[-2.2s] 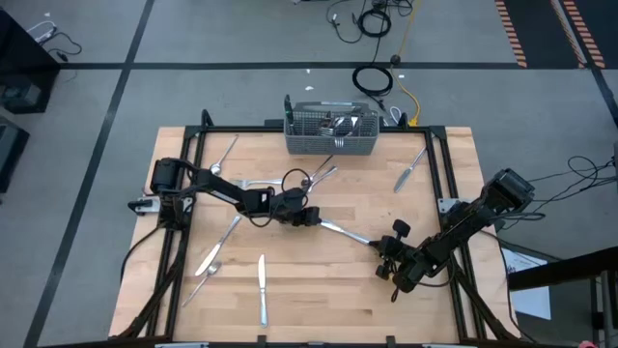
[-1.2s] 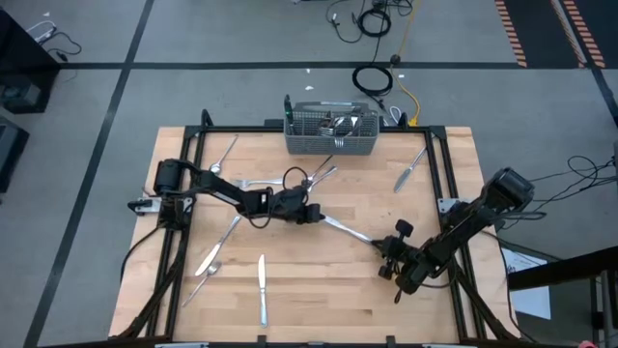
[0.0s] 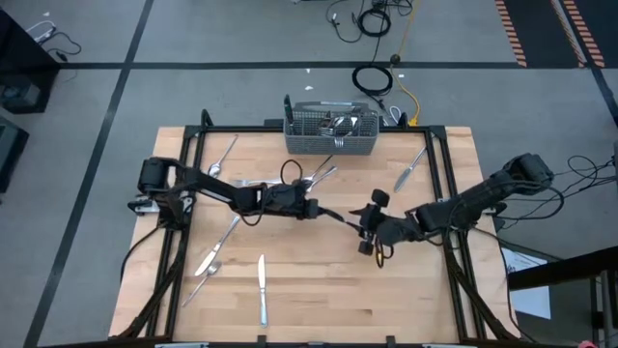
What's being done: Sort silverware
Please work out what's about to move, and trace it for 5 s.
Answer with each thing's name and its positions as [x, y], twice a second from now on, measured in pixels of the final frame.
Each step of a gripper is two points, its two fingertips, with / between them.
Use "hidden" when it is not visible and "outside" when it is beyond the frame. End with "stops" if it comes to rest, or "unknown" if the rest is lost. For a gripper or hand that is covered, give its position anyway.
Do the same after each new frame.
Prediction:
silver table knife: [348, 222] [347, 220] [347, 218] [347, 216] [347, 216] [347, 216] [347, 216] [340, 209] [316, 164] [306, 129] [294, 109]
robot's left gripper: [327, 211]/[327, 211] [327, 208]/[327, 208] [327, 206]/[328, 206] [327, 206]/[327, 206] [327, 206]/[327, 206] [327, 205]/[329, 206] [322, 200]/[326, 201] [296, 183]/[300, 186] [273, 171]/[276, 175] [273, 178]/[274, 184] [266, 186]/[265, 195]
robot's right gripper: [346, 222]/[349, 213] [342, 220]/[345, 208] [338, 219]/[341, 207] [335, 214]/[338, 204] [336, 213]/[337, 210] [336, 211]/[337, 208] [337, 211]/[337, 208] [329, 205]/[330, 202] [306, 159]/[308, 156] [295, 110]/[297, 107] [284, 94]/[286, 92]

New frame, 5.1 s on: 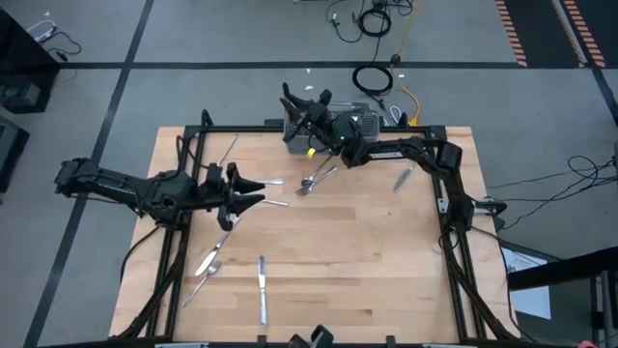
silver table knife: [292, 105] [291, 112] [293, 115] stops
robot's right gripper: [284, 95]/[286, 93] [285, 101]/[287, 100] [293, 104]/[295, 102] [292, 107]/[294, 106] [293, 112]/[295, 111] [294, 116]/[297, 115] [293, 116]/[297, 114] [300, 94]/[306, 91] [336, 85]/[344, 80] [403, 138]/[403, 138] [410, 163]/[410, 163]

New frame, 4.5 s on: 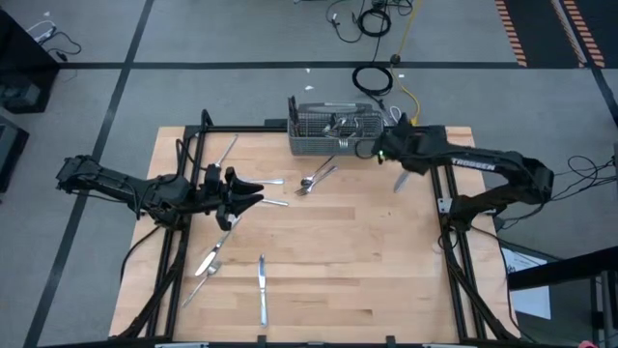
silver table knife: [409, 170] [409, 170] [409, 170] [409, 170] [410, 171] [410, 172] [401, 179] hidden hidden hidden [350, 205]
robot's left gripper: [264, 188]/[263, 197] [264, 186]/[263, 194] [264, 184]/[263, 192] [264, 185]/[263, 193] [264, 186]/[263, 193] [264, 187]/[263, 195] [264, 187]/[263, 195] [264, 187]/[263, 195] [269, 193]/[268, 196] [279, 202]/[280, 204] [279, 200]/[279, 202]
robot's right gripper: [403, 138]/[403, 138] [410, 163]/[410, 163] [412, 159]/[412, 159] [402, 169]/[402, 169] [404, 167]/[404, 167] [409, 168]/[409, 168] [400, 174]/[400, 174] [367, 195]/[367, 195] [357, 180]/[357, 180] [392, 185]/[392, 185] [386, 186]/[386, 186]

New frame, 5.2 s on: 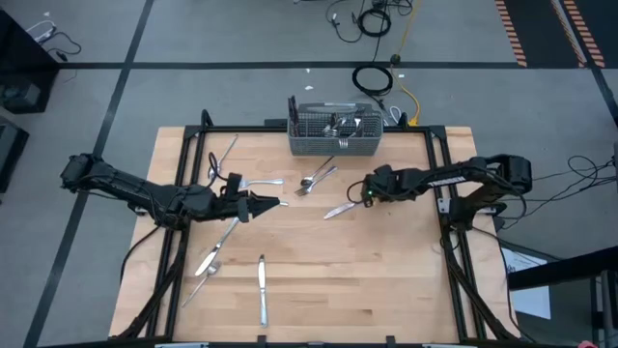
silver table knife: [350, 205] [345, 206] [341, 207] [339, 208] stops
robot's left gripper: [279, 200]/[279, 202] [281, 199]/[283, 204] [291, 215]/[294, 216] [292, 213]/[296, 214] [293, 205]/[297, 206] [293, 212]/[298, 213] [305, 220]/[310, 217] [303, 221]/[309, 219] [301, 212]/[308, 210] [304, 213]/[311, 211] [307, 216]/[312, 215]
robot's right gripper: [380, 191]/[380, 191] [359, 190]/[359, 190] [367, 194]/[367, 194] [370, 201]/[370, 201] [371, 200]/[371, 200] [370, 202]/[370, 202] [369, 202]/[369, 202] [366, 201]/[366, 201] stops

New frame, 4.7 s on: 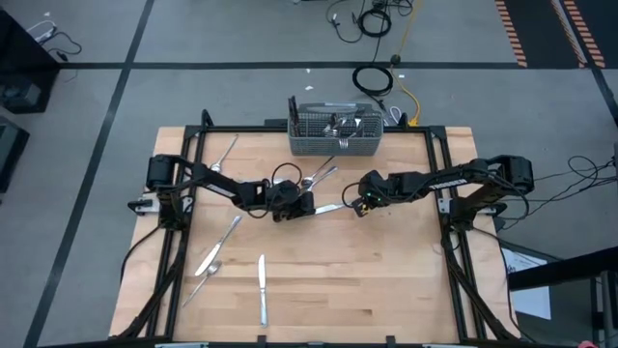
silver table knife: [335, 207] [335, 207] [333, 205] [329, 204] [324, 205] [323, 205] [323, 206] [326, 212] [329, 218] [332, 223] [333, 223]
robot's left gripper: [305, 214]/[312, 211] [311, 215]/[312, 215] [312, 214]/[312, 214] [303, 204]/[307, 205] [290, 207]/[295, 207] [289, 212]/[295, 211] [289, 216]/[295, 215] [297, 218]/[302, 217] [301, 218]/[304, 217] [301, 222]/[303, 222] [307, 214]/[309, 214]
robot's right gripper: [364, 199]/[364, 199] [364, 199]/[364, 199] [362, 199]/[362, 199] [361, 198]/[361, 198] [356, 197]/[356, 197] [355, 198]/[355, 198] [354, 199]/[354, 199] [355, 199]/[355, 199] [352, 199]/[352, 199] [353, 199]/[353, 199] [345, 215]/[345, 215]

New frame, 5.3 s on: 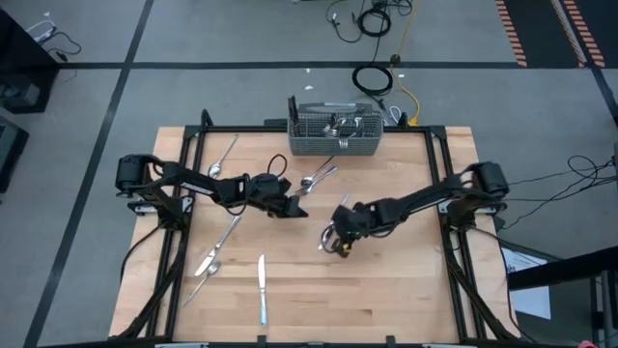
silver table knife: [333, 222] [333, 222] [332, 217] [331, 212] [335, 210] [338, 213] [341, 222] [344, 231] stops
robot's left gripper: [306, 215]/[308, 215] [300, 219]/[302, 219] [299, 224]/[301, 224] [298, 230]/[301, 231] [299, 239]/[302, 239] [300, 239]/[302, 239] [304, 227]/[306, 227] [313, 211]/[315, 210] [319, 215]/[319, 214] [317, 221]/[318, 221] [317, 223]/[317, 223]
robot's right gripper: [337, 234]/[337, 234] [321, 242]/[321, 242] [319, 227]/[319, 227] [324, 200]/[324, 200] [345, 193]/[345, 193] [344, 193]/[344, 193] [346, 214]/[346, 214] [358, 208]/[358, 208] [350, 228]/[359, 224] [345, 228]/[354, 226] [344, 230]/[353, 230]

